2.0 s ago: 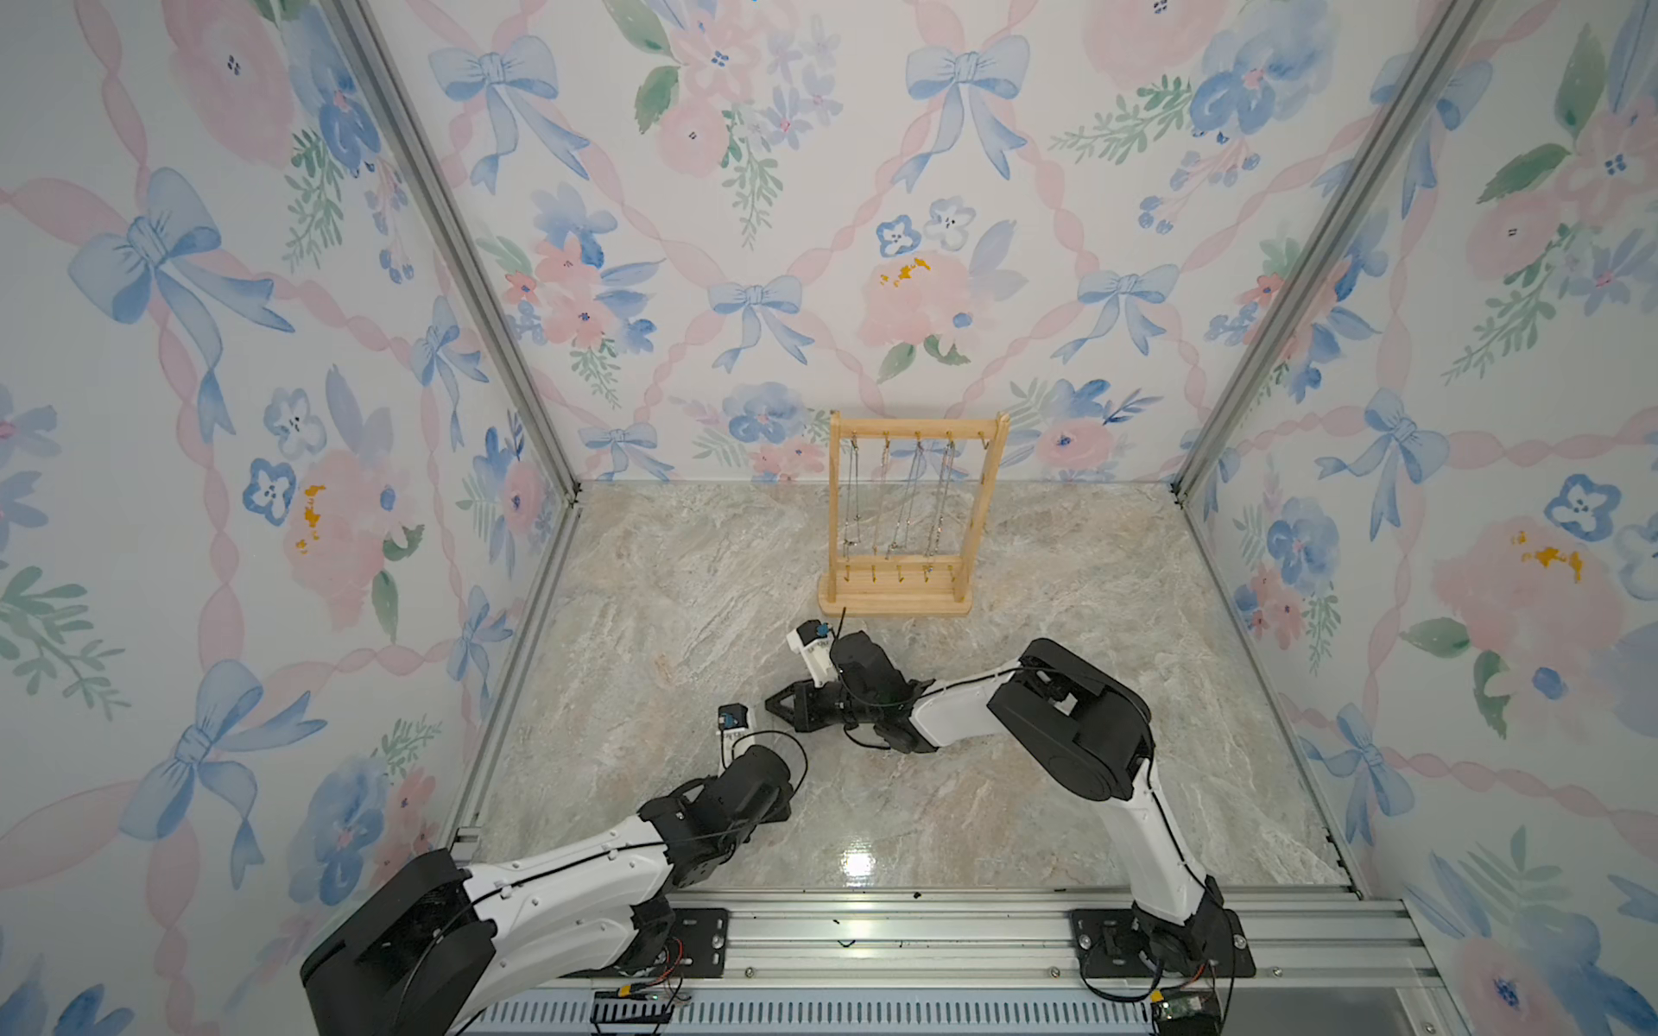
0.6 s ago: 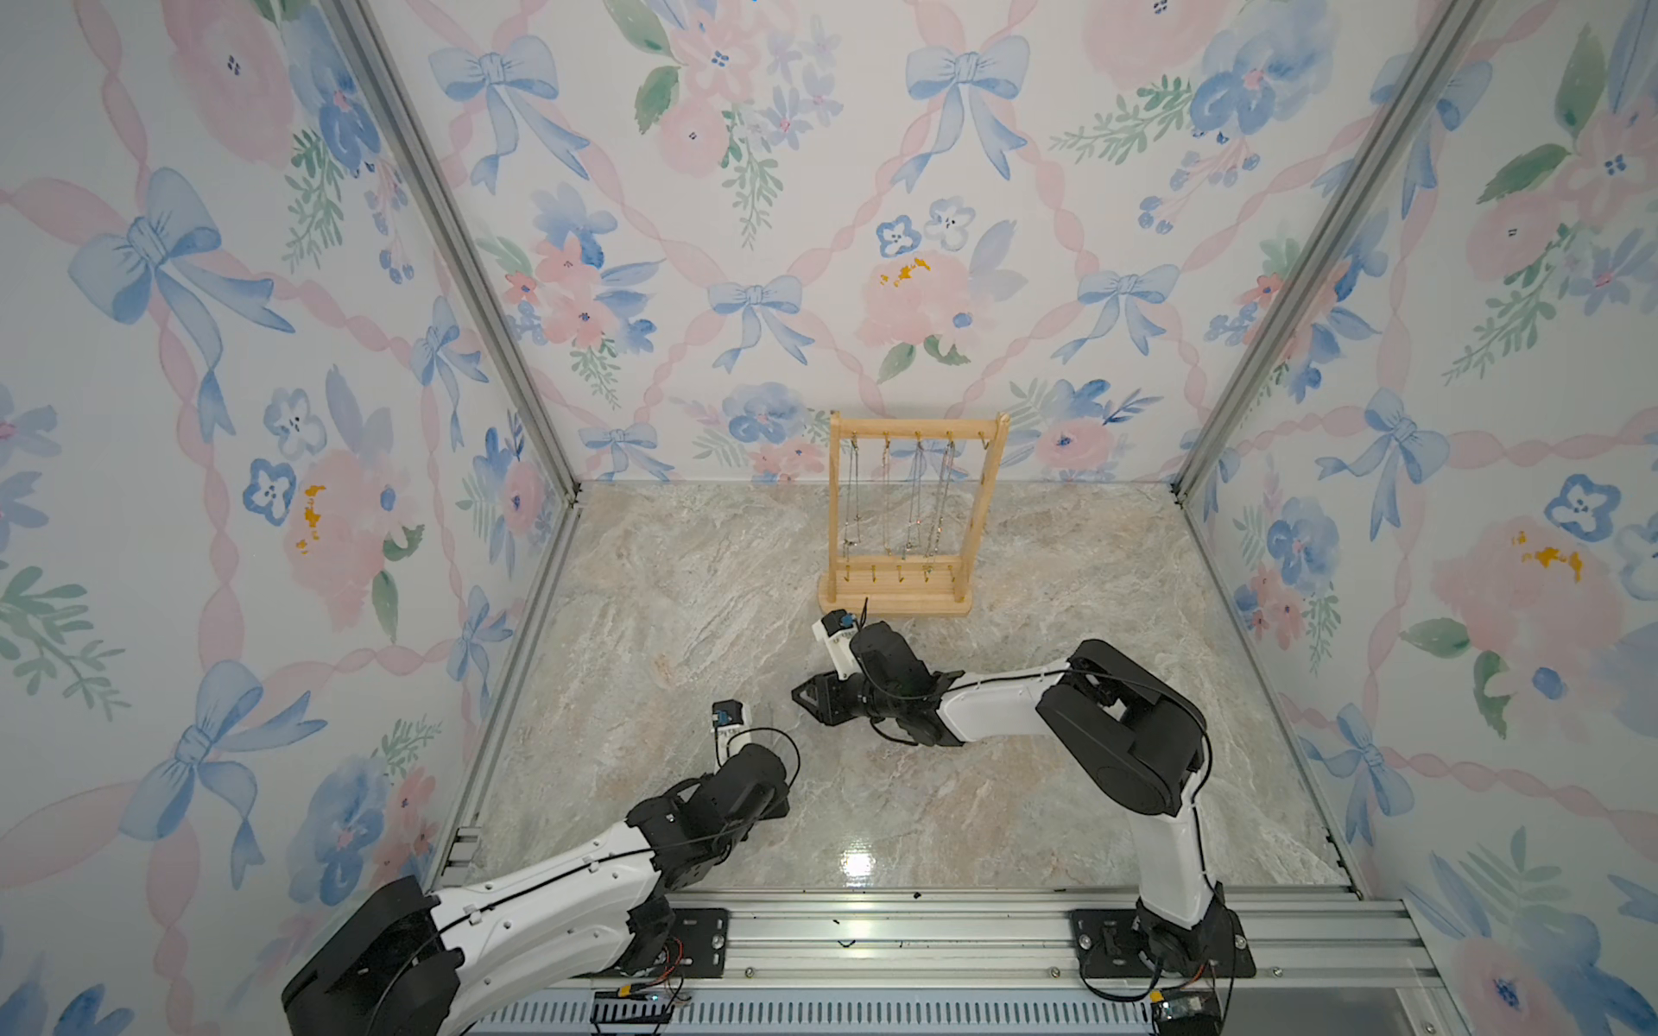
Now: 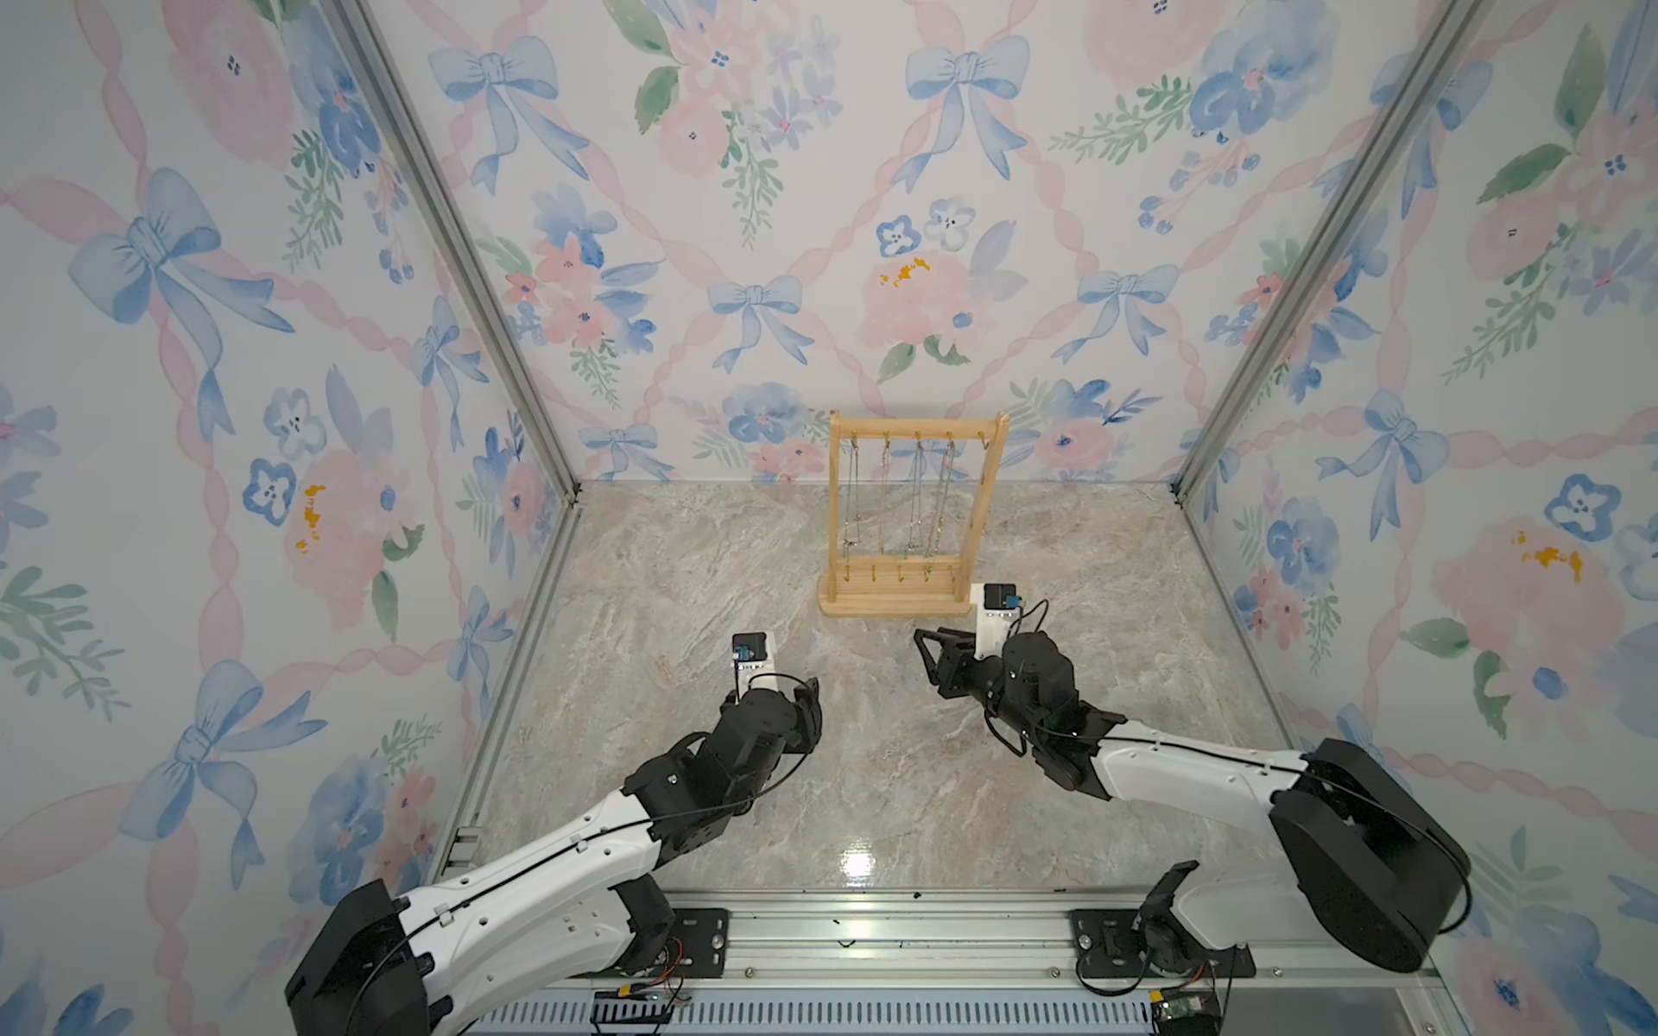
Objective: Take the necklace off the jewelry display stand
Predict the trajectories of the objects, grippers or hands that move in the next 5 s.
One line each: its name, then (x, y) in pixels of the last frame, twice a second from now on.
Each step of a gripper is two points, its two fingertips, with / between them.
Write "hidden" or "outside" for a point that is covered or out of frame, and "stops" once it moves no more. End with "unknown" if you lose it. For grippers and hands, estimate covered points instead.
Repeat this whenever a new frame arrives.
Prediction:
robot's left gripper: (775, 683)/(816, 683) (805, 650)/(871, 654) (817, 638)/(884, 645) (814, 650)/(880, 660) stops
robot's right gripper: (914, 635)/(936, 633) (1017, 604)/(1046, 609) (1009, 529)/(1037, 528) (943, 483)/(969, 480) (935, 465)/(961, 463) (936, 464)/(957, 462) stops

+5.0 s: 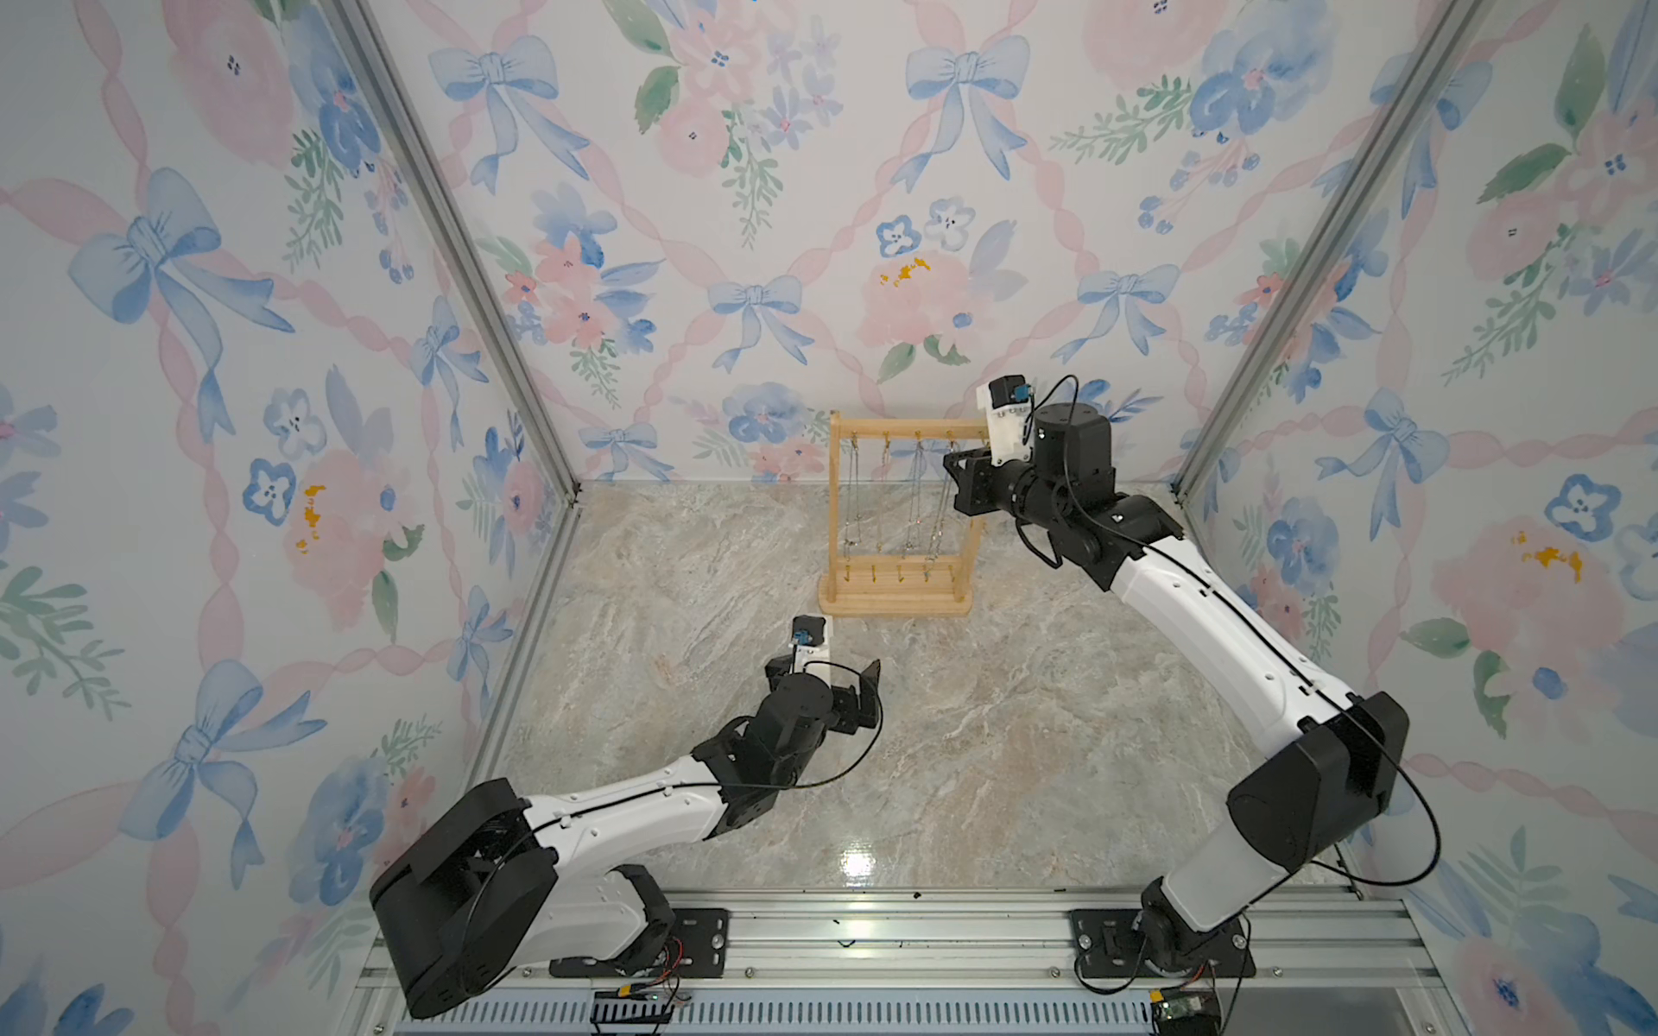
thin gold chain necklace: (940, 510) (938, 508) (948, 510) (951, 559) (929, 624) (929, 666) (932, 676) stops
robot's left gripper: (813, 652)/(878, 664) (813, 652)/(878, 664) (810, 650)/(876, 661) (802, 646)/(869, 658) (782, 643)/(850, 659) (788, 639)/(854, 666) (821, 662)/(875, 709) (862, 668)/(911, 720) (897, 649)/(944, 708) (903, 637)/(952, 696) (926, 632)/(965, 681)
robot's right gripper: (945, 460)/(946, 460) (945, 454)/(947, 454) (961, 447)/(962, 447) (964, 496)/(965, 495) (931, 577)/(932, 576) (937, 625)/(938, 624) (933, 632)/(935, 631) (932, 634)/(933, 633) stops

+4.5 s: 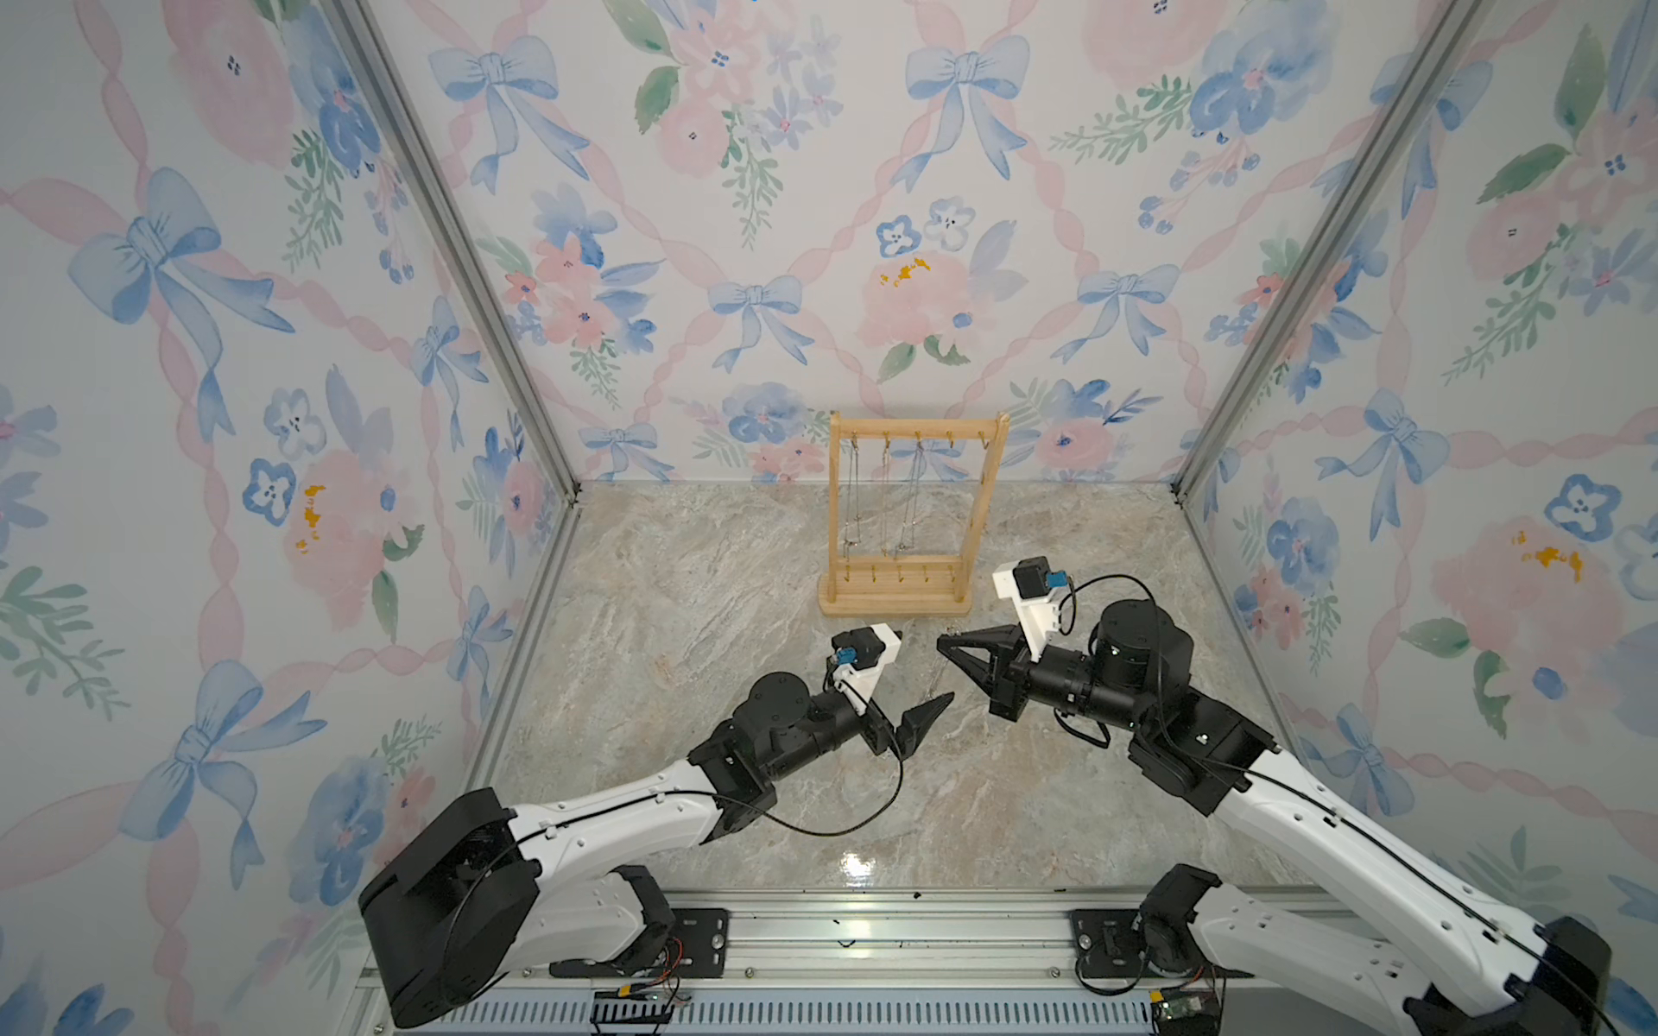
thin gold chain necklace: (933, 684) (933, 683) (933, 682) (933, 681) (927, 683) (914, 693) (882, 726) (855, 750) (840, 756) (828, 761) (826, 755)
robot's left gripper: (903, 637)/(952, 696) (926, 632)/(965, 681) (935, 655)/(957, 688) (937, 670)/(955, 698) (940, 688)/(944, 694) (914, 718)/(915, 720) (871, 760)/(873, 762) (846, 785)/(848, 786) (834, 793)/(835, 794) (823, 788)/(825, 789) (824, 778)/(826, 779)
robot's right gripper: (938, 644)/(939, 643) (938, 645)/(938, 644) (938, 644)/(939, 643) (938, 644)/(939, 643) (938, 644)/(939, 643) (924, 656)/(924, 655) (887, 695)/(888, 694) (862, 720)/(863, 718) (855, 729)/(856, 728) (850, 732)/(851, 731) (842, 715)/(843, 714)

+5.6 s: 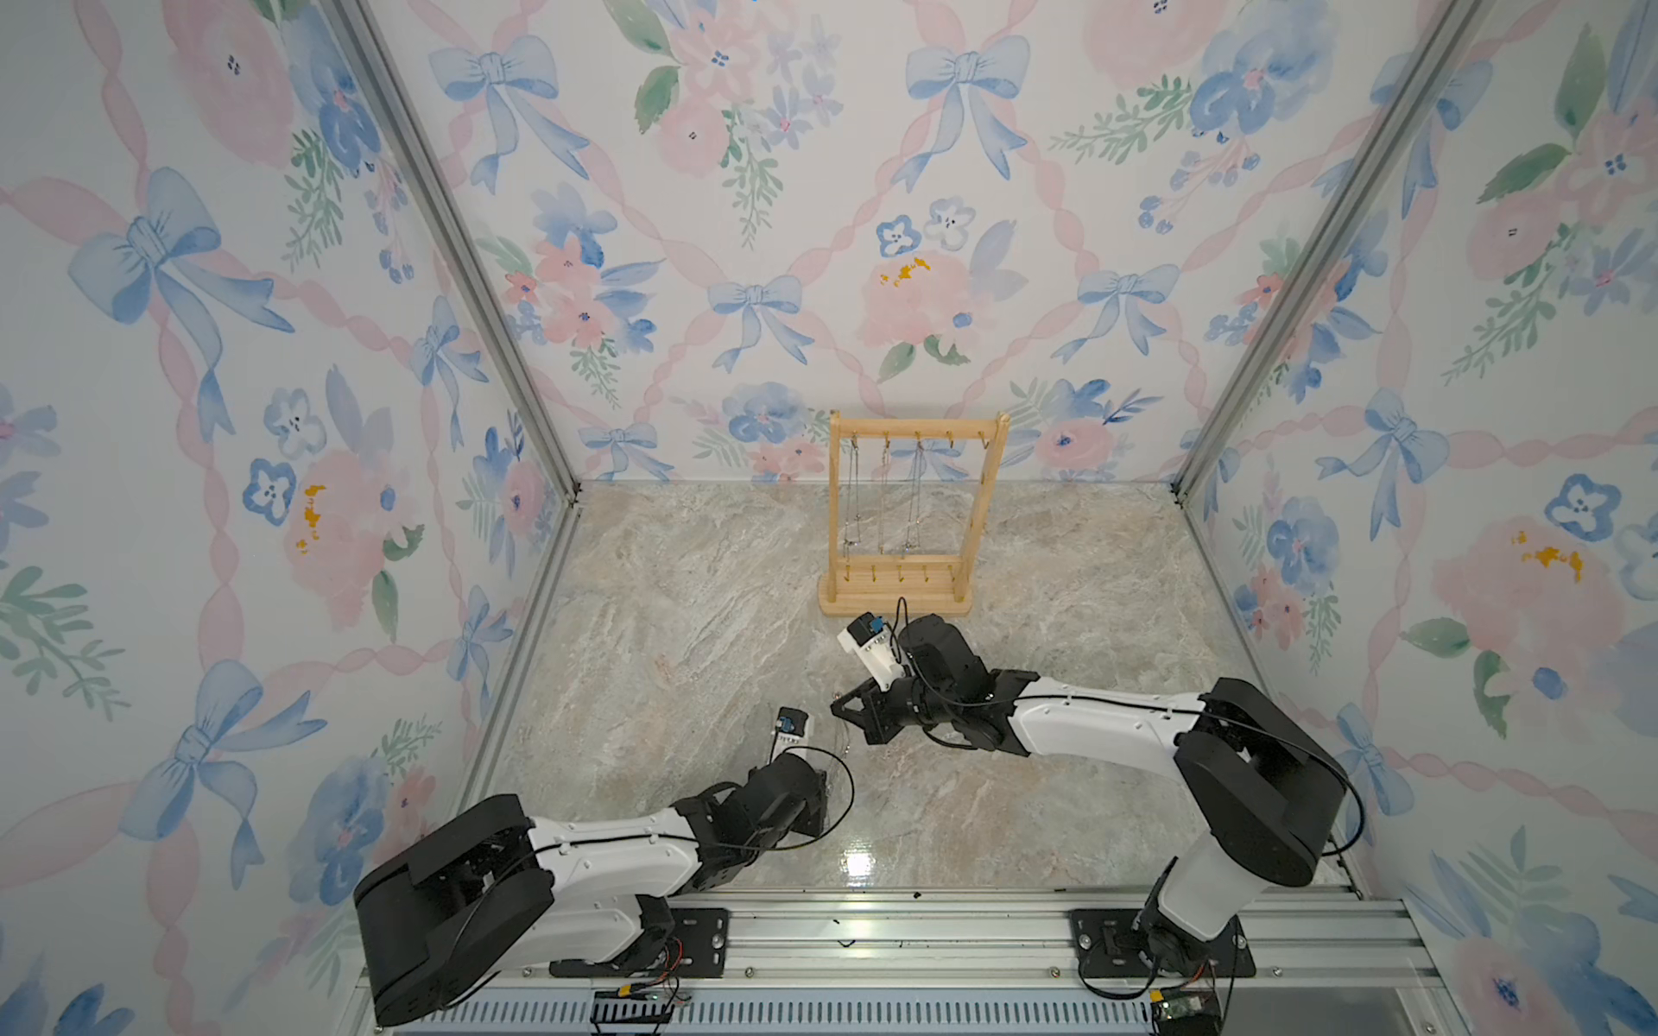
robot's right gripper: (834, 708)/(835, 707) (832, 705)/(833, 704) (833, 706)/(834, 705) (834, 706)/(835, 705) (833, 708)/(835, 707) (829, 700)/(830, 700) (821, 692)/(822, 692) (817, 684)/(819, 684) (814, 680)/(822, 679) (814, 671)/(828, 670) (814, 661)/(834, 660)

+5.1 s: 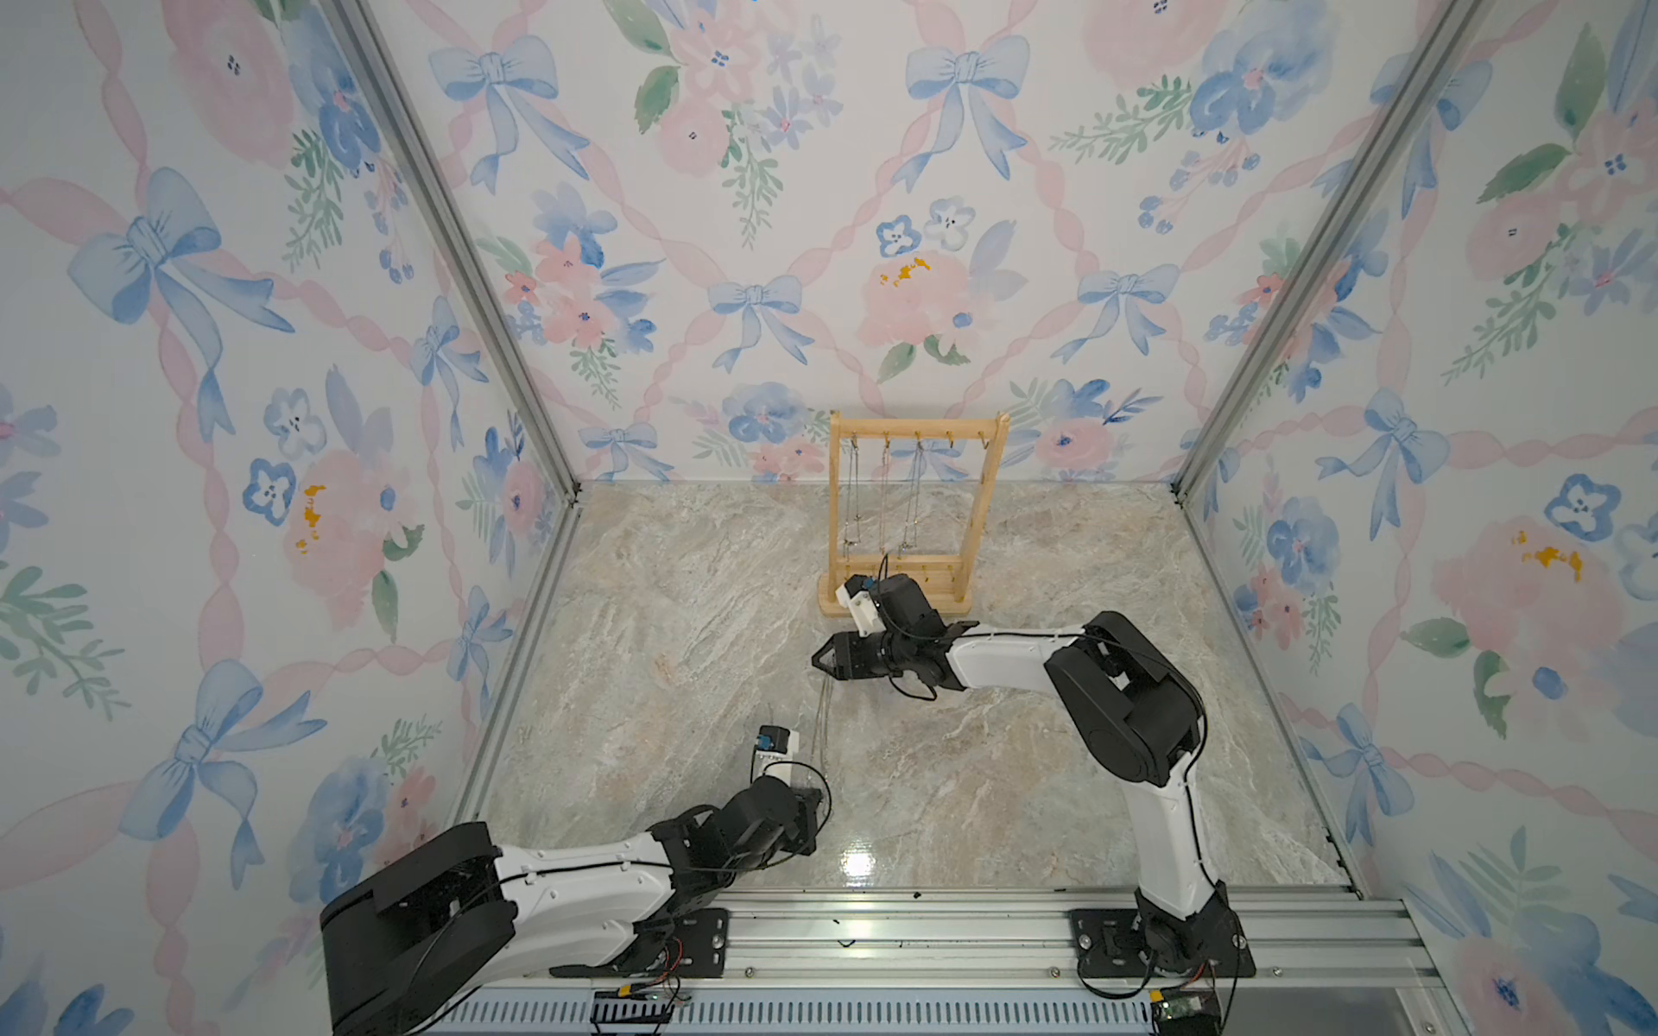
robot's left gripper: (817, 795)/(819, 796) (816, 795)/(818, 796) (816, 796)/(817, 796) (814, 793)/(823, 794) (824, 777)/(840, 780) (829, 717)/(871, 730) (829, 666)/(894, 685) (822, 651)/(884, 665) (823, 646)/(885, 659) (810, 648)/(872, 658) (806, 644)/(868, 654)
robot's right gripper: (815, 660)/(835, 659) (816, 658)/(839, 656) (820, 655)/(849, 651) (832, 663)/(862, 657) (866, 666)/(895, 656) (948, 667)/(972, 657) (987, 655)/(1010, 646) (981, 650)/(1006, 641) (964, 539)/(988, 536) (919, 478)/(941, 476) (901, 470)/(921, 468)

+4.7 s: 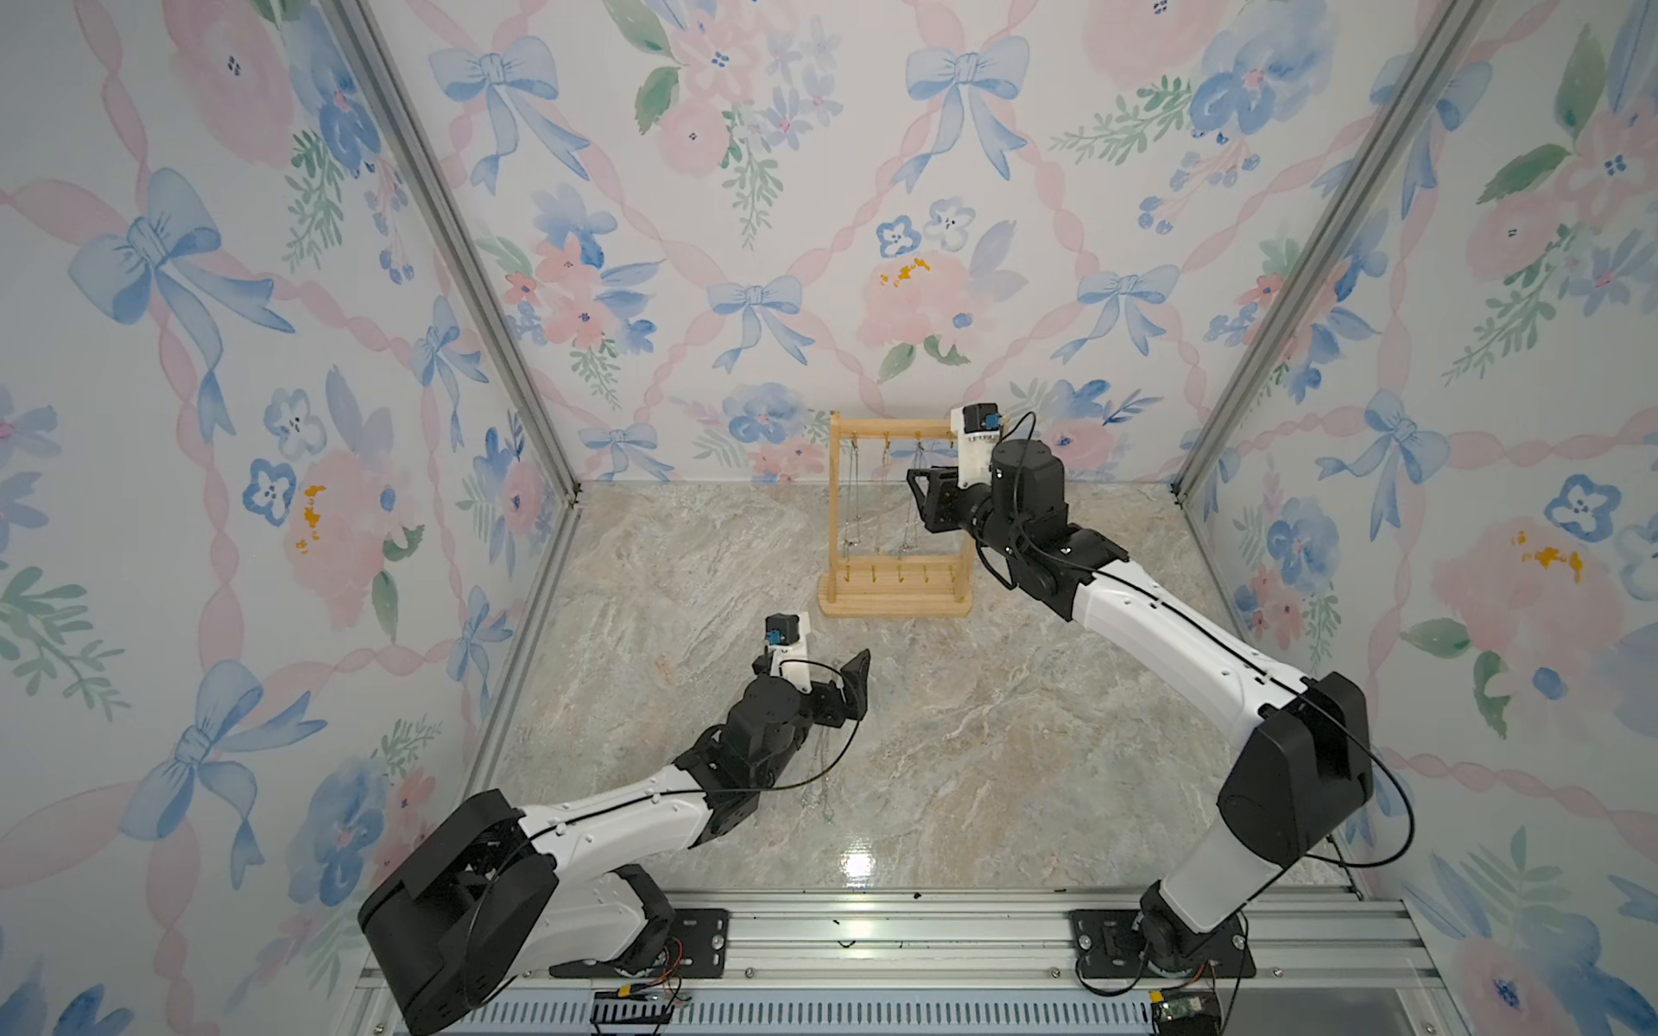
thin chain necklace with pendant: (907, 508) (907, 508) (907, 508) (907, 508) (908, 506) (909, 504) (909, 500) (909, 496) (922, 517) (952, 585) (962, 649)
robot's left gripper: (806, 644)/(868, 653) (806, 644)/(868, 654) (808, 647)/(870, 657) (811, 650)/(873, 661) (814, 653)/(874, 664) (814, 653)/(875, 665) (815, 653)/(875, 665) (815, 653)/(875, 665) (815, 653)/(875, 665) (818, 647)/(879, 663) (841, 654)/(898, 686)
robot's right gripper: (909, 473)/(931, 471) (901, 470)/(920, 469) (907, 467)/(917, 466) (910, 461)/(914, 460) (912, 459)/(913, 459) (919, 453)/(920, 453) (912, 452)/(914, 451) (912, 444)/(914, 444) (930, 458)/(931, 457) (964, 538)/(965, 538) (973, 613)/(974, 612)

